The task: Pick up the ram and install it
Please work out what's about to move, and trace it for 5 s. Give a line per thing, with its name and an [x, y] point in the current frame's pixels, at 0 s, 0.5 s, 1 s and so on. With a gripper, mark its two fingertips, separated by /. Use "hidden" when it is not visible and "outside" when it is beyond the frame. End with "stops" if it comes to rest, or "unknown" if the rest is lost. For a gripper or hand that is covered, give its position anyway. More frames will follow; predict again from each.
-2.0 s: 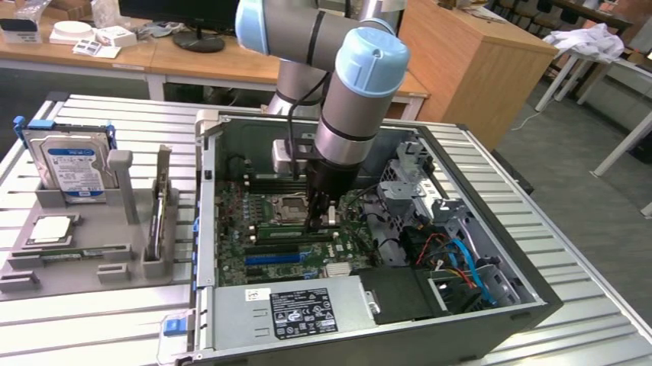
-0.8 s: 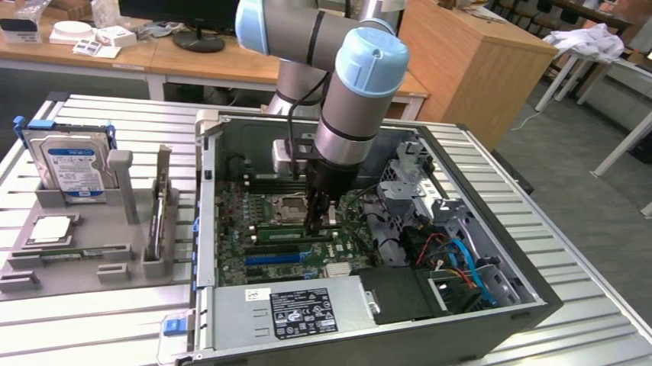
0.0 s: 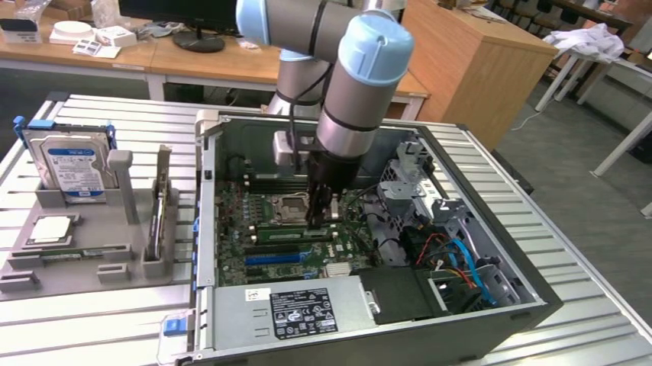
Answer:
gripper: [310, 223]/[312, 230] [313, 214]/[314, 221] [315, 205]/[317, 213] [317, 198]/[319, 205] [320, 190]/[322, 198] [321, 185]/[323, 192] [322, 180]/[324, 188] [323, 177]/[326, 184] stops

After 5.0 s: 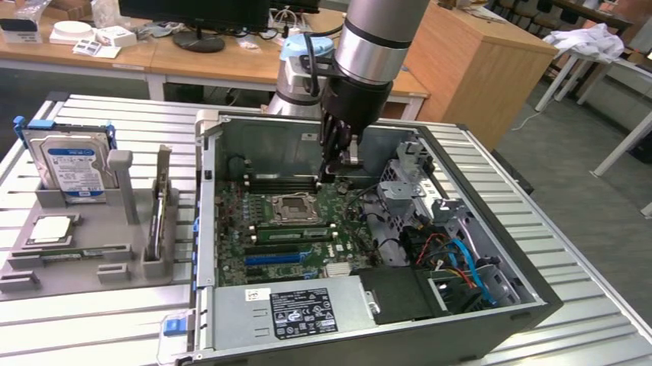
gripper: [324, 179]/[325, 182] [325, 180]/[325, 181] [325, 180]/[325, 181] [326, 180]/[327, 181] [333, 180]/[333, 181] [339, 180]/[339, 181] [344, 181]/[344, 181] stops

